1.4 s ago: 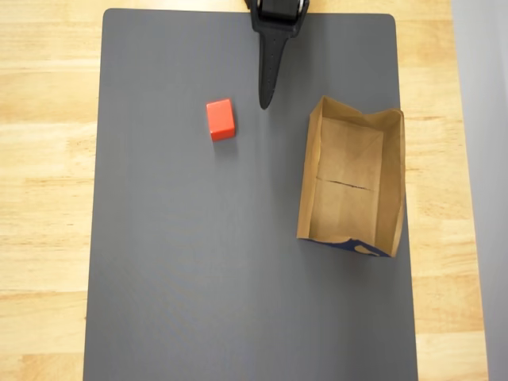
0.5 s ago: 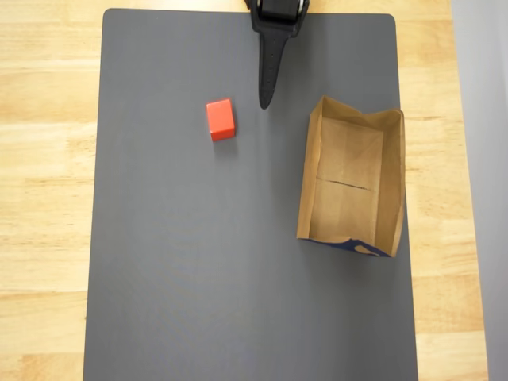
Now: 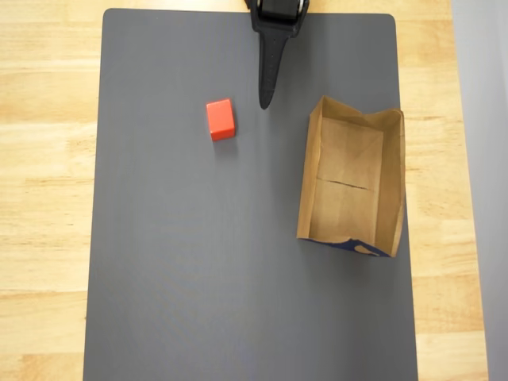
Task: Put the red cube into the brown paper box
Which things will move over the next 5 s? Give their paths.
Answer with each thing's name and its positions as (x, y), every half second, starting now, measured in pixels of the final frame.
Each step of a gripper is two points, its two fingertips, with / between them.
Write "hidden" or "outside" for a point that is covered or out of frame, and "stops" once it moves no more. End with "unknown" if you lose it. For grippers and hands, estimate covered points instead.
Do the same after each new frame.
black robot gripper: (264, 108)/(264, 104) (264, 108)/(264, 104) (264, 108)/(264, 104) (264, 108)/(264, 104) (264, 108)/(264, 104) (264, 108)/(264, 104) (257, 97)/(256, 83) (249, 83)/(245, 57) (239, 94)/(231, 50) (231, 111)/(222, 62) (222, 136)/(220, 85)

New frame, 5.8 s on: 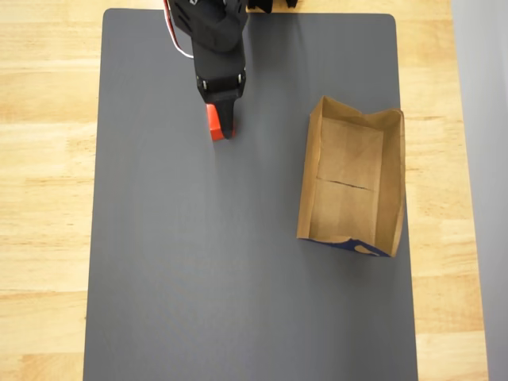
red cube: (221, 120) (223, 121) (221, 120) (215, 126) (229, 154) (288, 163) (330, 163) (349, 171) (364, 209) (369, 232) (369, 232)
black robot gripper: (228, 138)/(225, 99) (225, 143)/(224, 107) (223, 139)/(221, 109) (217, 143)/(215, 116) (233, 174)/(226, 142) (297, 182)/(279, 150) (342, 181)/(319, 150) (361, 189)/(338, 159) (376, 195)/(345, 164) (327, 154)/(312, 138) (274, 116)/(274, 112)

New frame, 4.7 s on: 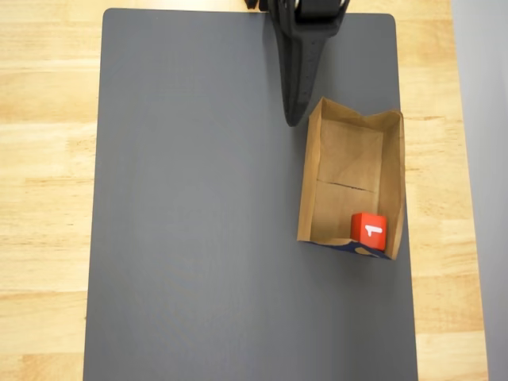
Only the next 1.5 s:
black robot gripper: (292, 125)/(291, 121) (263, 110)/(263, 106) stops

